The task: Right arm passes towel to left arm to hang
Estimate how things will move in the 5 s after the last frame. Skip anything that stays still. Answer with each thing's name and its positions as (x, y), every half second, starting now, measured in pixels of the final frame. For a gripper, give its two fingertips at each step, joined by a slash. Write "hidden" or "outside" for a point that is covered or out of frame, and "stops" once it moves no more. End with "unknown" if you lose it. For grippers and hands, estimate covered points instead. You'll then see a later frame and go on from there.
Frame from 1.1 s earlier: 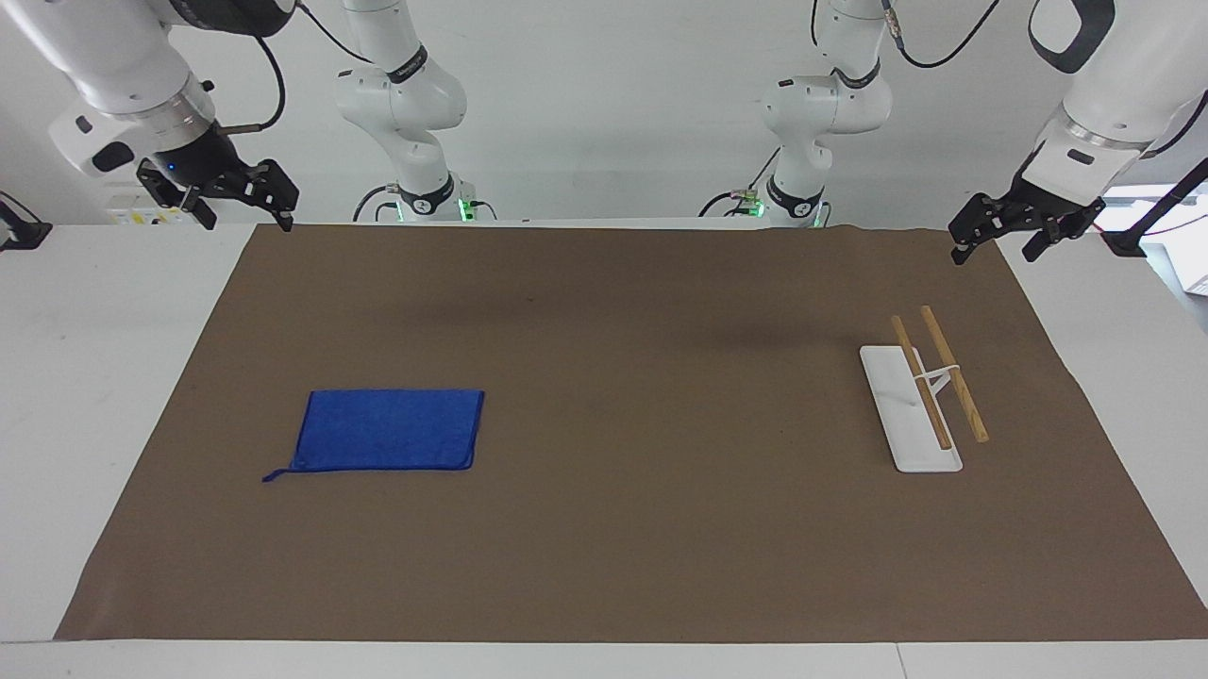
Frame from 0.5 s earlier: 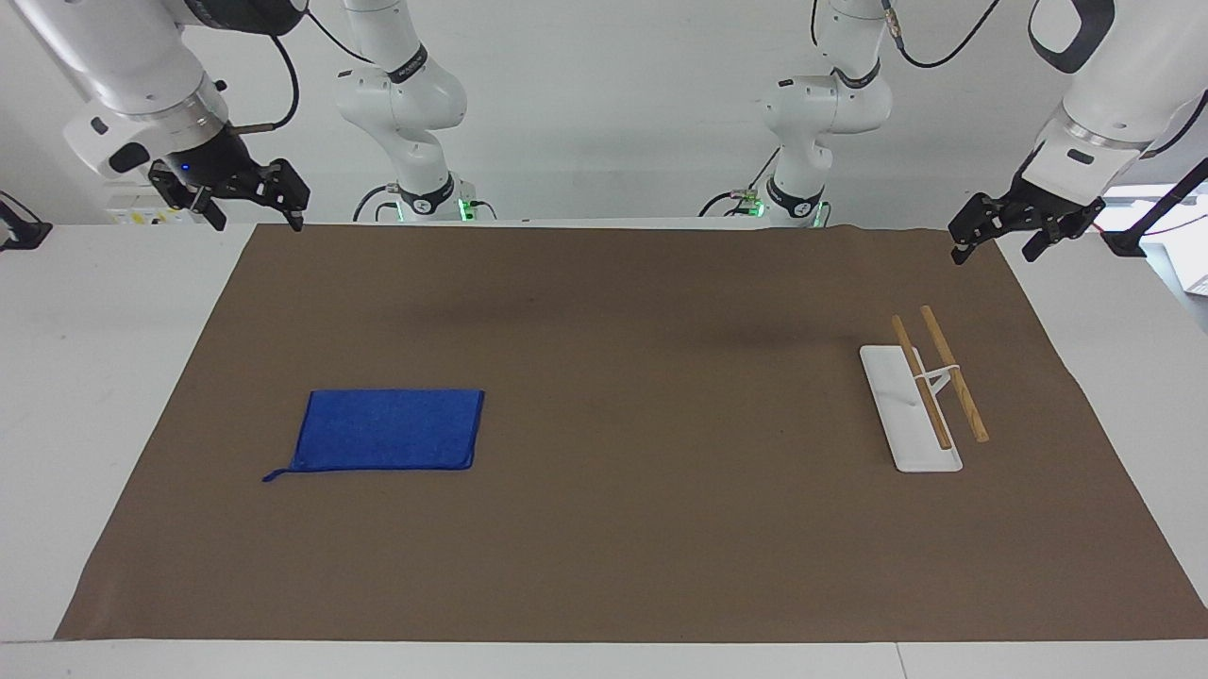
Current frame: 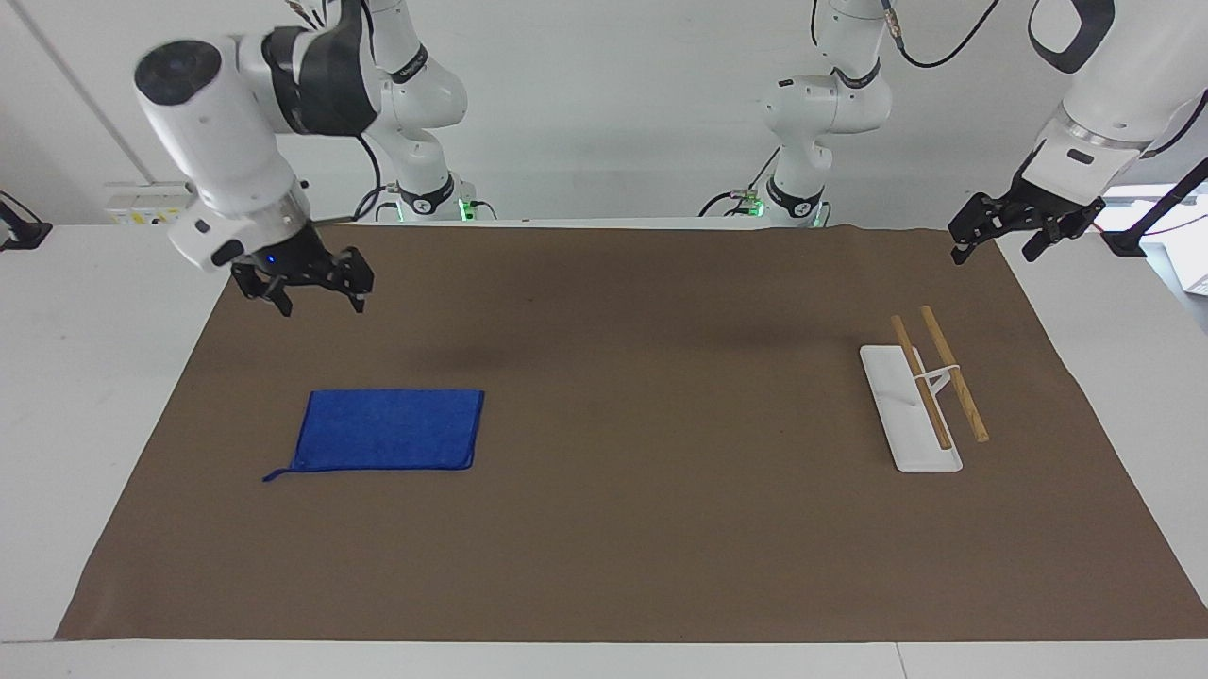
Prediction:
blue towel: (387, 430) (387, 430) (387, 430) (388, 429) (393, 426) (466, 405) (597, 366) (675, 338) (690, 329) stops
robot's left gripper: (963, 258)/(1030, 254) (963, 258)/(1030, 254) (961, 258)/(1028, 255) (962, 258)/(1029, 255) (967, 258)/(1033, 254) (961, 296)/(1002, 270) (868, 332)/(897, 296) (766, 355)/(787, 314) (743, 348)/(763, 311) (745, 333)/(747, 330) (744, 332)/(745, 331)
robot's right gripper: (291, 311)/(358, 308) (362, 394)/(416, 390) (362, 408)/(411, 401) (371, 410)/(407, 404) (389, 404)/(393, 403) (434, 377)/(438, 376) (597, 338)/(600, 339) (685, 302)/(687, 304) (695, 295)/(697, 297) stops

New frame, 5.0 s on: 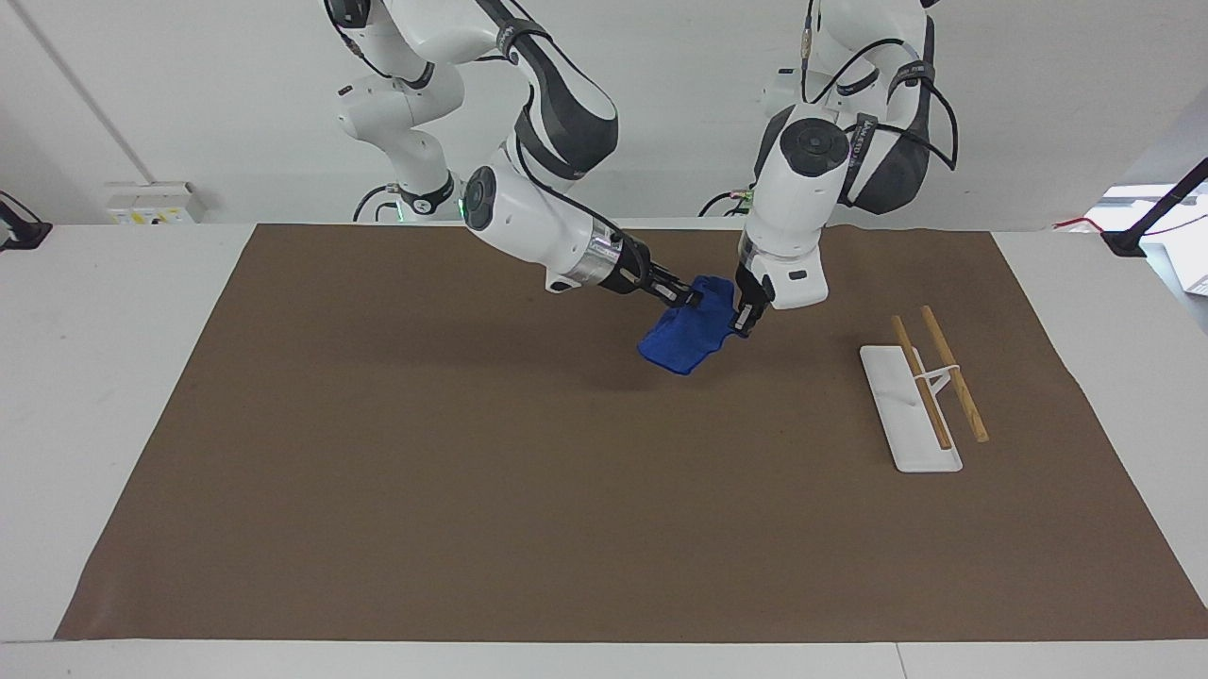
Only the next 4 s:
blue towel: (691, 328) (700, 347) (755, 358) (833, 350) (884, 356) (930, 368) (941, 375) (946, 385) (942, 385)
robot's left gripper: (744, 332)/(745, 331) (746, 331)/(746, 330) (797, 302)/(797, 302) (883, 294)/(884, 293) (955, 304)/(956, 303) (1015, 318)/(1015, 317) (1053, 331)/(1053, 330) (1057, 347)/(1057, 347) (1036, 352)/(1037, 352)
robot's right gripper: (696, 298)/(698, 300) (642, 312)/(674, 324) (441, 352)/(503, 352) (254, 284)/(328, 285) (195, 211)/(270, 214) (206, 218)/(281, 222) (217, 219)/(292, 222) stops

